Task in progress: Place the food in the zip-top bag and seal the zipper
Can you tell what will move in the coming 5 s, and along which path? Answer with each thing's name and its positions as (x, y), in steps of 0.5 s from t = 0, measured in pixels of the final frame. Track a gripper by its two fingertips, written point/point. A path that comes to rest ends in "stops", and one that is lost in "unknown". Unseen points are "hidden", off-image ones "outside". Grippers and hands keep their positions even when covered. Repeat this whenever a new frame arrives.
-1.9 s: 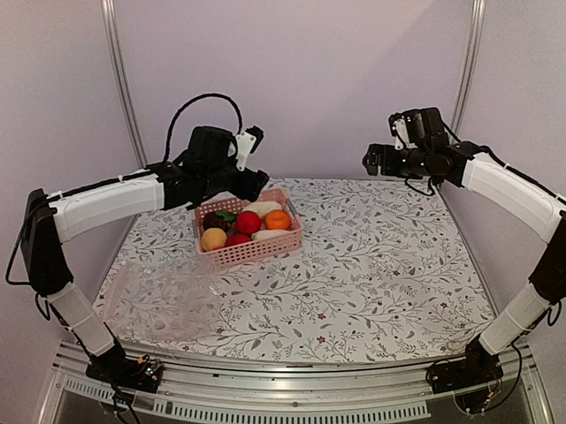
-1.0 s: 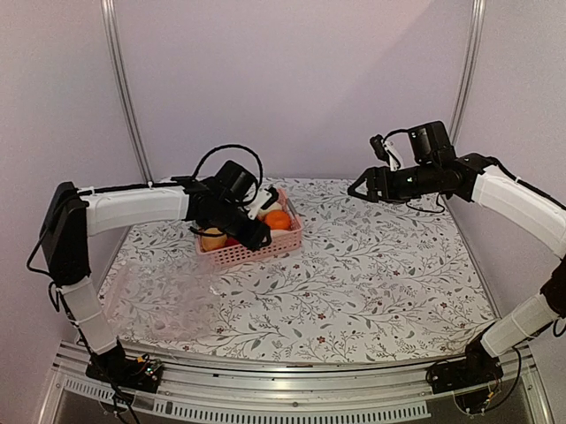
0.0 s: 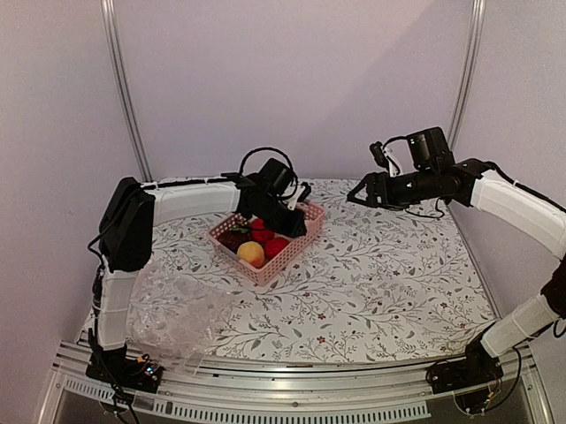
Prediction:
pink plastic basket: (267, 238) (272, 236) (275, 237) (327, 237) (343, 238) stops
clear zip-top bag: (168, 315) (168, 315) (168, 315) (168, 315) (168, 315) (168, 315) (168, 315) (168, 315) (166, 316) (177, 315) (203, 307)
large red apple: (262, 230) (269, 228) (273, 229) (319, 232) (333, 233) (333, 233) (333, 233) hidden hidden hidden hidden
yellow fruit: (250, 254) (258, 256) (262, 257) (334, 257) (356, 256) (357, 255) (357, 255) (357, 255) hidden hidden (357, 255)
orange fruit: hidden (296, 216) (297, 216) (324, 214) (332, 213) stops
small red fruit: (276, 248) (283, 247) (286, 248) (344, 242) (362, 240) (363, 239) (363, 239) hidden hidden hidden hidden
dark purple eggplant: (233, 239) (241, 240) (244, 241) (306, 254) (326, 256) (327, 255) (327, 255) (327, 255) hidden hidden (327, 255)
white radish: hidden (272, 211) (274, 211) (303, 219) (312, 221) (312, 222) (312, 222) hidden (312, 222) stops
white radish: hidden (301, 231) (303, 231) (341, 224) (352, 221) stops
robot's left gripper: (301, 232)/(306, 233) (264, 186)/(291, 186) (230, 220)/(258, 219) (291, 243)/(316, 242) (288, 228)/(316, 230) (206, 260)/(242, 263) (188, 292)/(222, 288) (171, 257)/(203, 244) (137, 247)/(165, 228) (128, 241)/(155, 220) (136, 265)/(163, 247)
robot's right gripper: (348, 198)/(366, 201) (350, 197)/(368, 201) (350, 203)/(367, 207) (352, 208)/(369, 213) (352, 213)/(370, 217) (344, 217)/(360, 221) (318, 228)/(331, 224) (250, 285)/(259, 272) (216, 307)/(227, 299) (219, 303)/(234, 296) (246, 296)/(263, 287)

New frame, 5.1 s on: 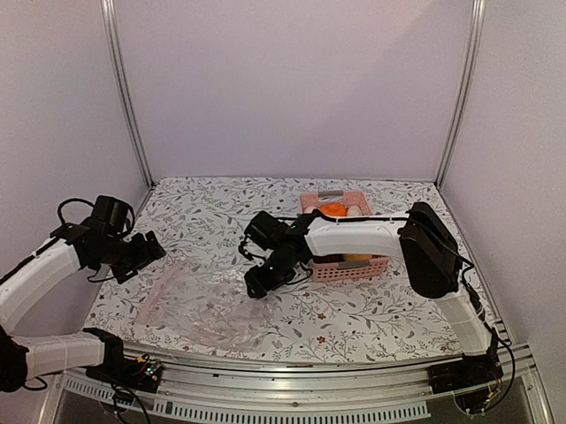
clear zip-top bag: (207, 306) (226, 303) (234, 301) (235, 275) (214, 164) (223, 218) (219, 237) stops
robot's left gripper: (138, 270)/(164, 252) (165, 272)/(182, 262) (180, 280)/(190, 274) (192, 248)/(192, 248) (222, 138)/(222, 138) (255, 219)/(269, 227) (241, 264)/(251, 276) (238, 270)/(246, 283) (242, 263)/(249, 275) (247, 264)/(255, 276) (250, 257)/(256, 267)
robot's right gripper: (252, 293)/(270, 284) (266, 282)/(283, 270) (263, 277)/(279, 265) (268, 254)/(285, 244) (294, 192)/(313, 189) (314, 221)/(333, 219) (318, 227)/(337, 226) (317, 226)/(335, 225) (317, 225)/(335, 224) (317, 217)/(336, 216) (318, 217)/(336, 216)

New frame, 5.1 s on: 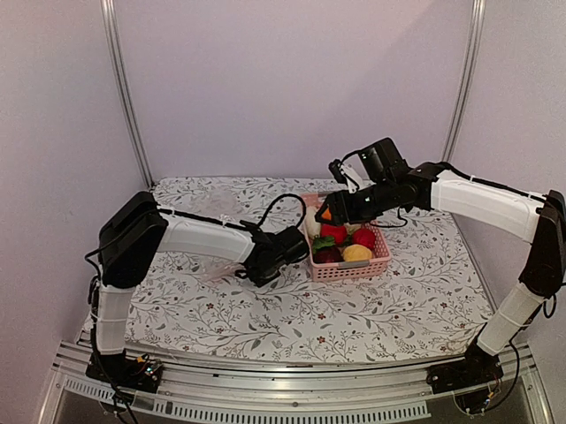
clear zip-top bag: (219, 233) (215, 230) (215, 228) (214, 229) (216, 222) (228, 217) (234, 216) (239, 215) (244, 213) (247, 209) (251, 205)
large red apple: (333, 233) (333, 233) (333, 233) (333, 233) (333, 233) (333, 233) (332, 232) (331, 230) (331, 223) (333, 204) (321, 171)
robot's left gripper: (250, 257)/(256, 266) (237, 252)/(241, 258) (226, 237)/(234, 249) (218, 246)/(226, 257) (223, 246)/(223, 246) (232, 222)/(232, 222) (250, 224)/(250, 224) (253, 215)/(253, 215) (252, 215)/(252, 215) (252, 213)/(252, 213) (262, 204)/(262, 204)
robot's right gripper: (318, 218)/(336, 217) (318, 219)/(336, 218) (319, 221)/(337, 220) (319, 221)/(336, 221) (319, 222)/(337, 221) (334, 218)/(352, 218) (333, 225)/(355, 225) (325, 230)/(347, 231) (317, 228)/(342, 229) (321, 225)/(339, 227) (322, 168)/(337, 173)

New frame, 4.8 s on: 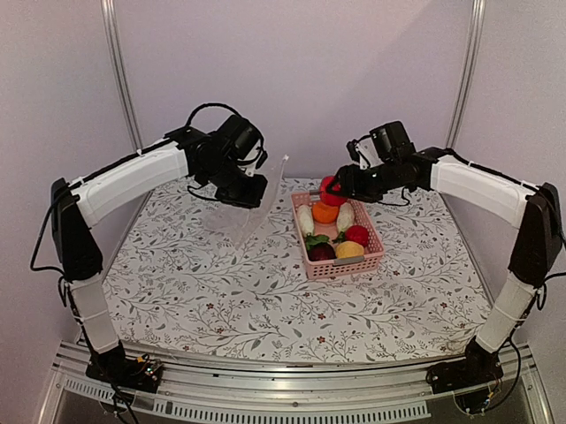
clear zip-top bag: (249, 207) (259, 200) (272, 190) (271, 190) (271, 196) (268, 206) (257, 208) (250, 204) (259, 197) stops
large red apple: (333, 191) (309, 160) (299, 164) (299, 166) (288, 161) (280, 162) (280, 176) (291, 190) (327, 214) (327, 230) (326, 232)
robot's left gripper: (257, 205)/(257, 205) (275, 193)/(275, 193) (277, 176)/(277, 176) (273, 175)/(273, 175) (274, 175)/(274, 175) (272, 174)/(272, 174) (270, 173)/(270, 173) (264, 179)/(264, 179) (263, 184)/(263, 184) (269, 187)/(269, 187) (271, 189)/(271, 189)
robot's right gripper: (327, 191)/(344, 195) (301, 160)/(311, 164) (294, 160)/(304, 165) (298, 162)/(312, 169) (285, 149)/(293, 156) (280, 162)/(289, 170) (271, 170)/(284, 177) (293, 191)/(308, 197) (318, 215)/(343, 224) (293, 185)/(312, 196) (276, 174)/(289, 183)

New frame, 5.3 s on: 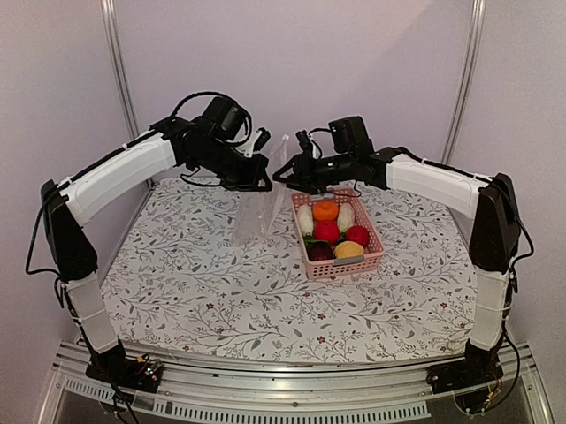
clear zip-top bag: (261, 200) (264, 192) (264, 189) (256, 180) (257, 179) (258, 183) (260, 182) (265, 181) (273, 178) stops
large red apple: (326, 232) (326, 232) (326, 232) (326, 232) (326, 233) (326, 233) (328, 229) (317, 199) (295, 154) (288, 149) (291, 165)
robot's left gripper: (271, 189)/(271, 189) (234, 176)/(234, 176) (243, 177)/(243, 177) (242, 174)/(242, 174) (241, 171)/(241, 171) (244, 176)/(244, 176) (246, 176)/(246, 176) (253, 174)/(253, 174) (260, 169)/(260, 169) (263, 168)/(263, 168) (268, 166)/(268, 166)
robot's right gripper: (274, 179)/(281, 184) (297, 188)/(297, 188) (297, 185)/(307, 190) (324, 176)/(337, 181) (318, 214)/(339, 218) (313, 225)/(337, 227) (318, 232)/(337, 234) (318, 158)/(335, 164) (292, 134)/(304, 140) (284, 145)/(296, 151) (288, 155)/(303, 161)

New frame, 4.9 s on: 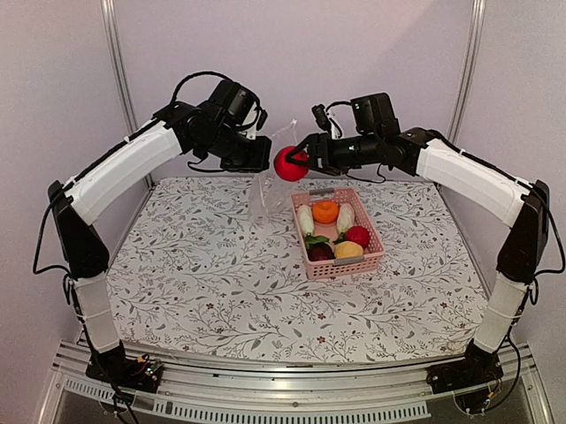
clear zip-top bag: (273, 178) (273, 183) (268, 188) (256, 189) stops
large red apple: (291, 163) (292, 169) (258, 214) (249, 220) stops
yellow fruit: (348, 252) (348, 252) (348, 252) (348, 252) (348, 252) (348, 252) (348, 252) (349, 252) (350, 252) (343, 226) (333, 192)
robot's left gripper: (267, 166)/(267, 166) (272, 165)/(272, 165) (264, 173)/(264, 173) (250, 167)/(250, 167) stops
robot's right gripper: (287, 159)/(301, 164) (279, 149)/(305, 157) (292, 141)/(320, 151) (323, 171)/(351, 176) (326, 206)/(350, 207) (335, 238)/(358, 236) (338, 247)/(364, 244) (335, 252)/(363, 249) (339, 255)/(363, 252) (342, 239)/(364, 237) (327, 194)/(348, 195)

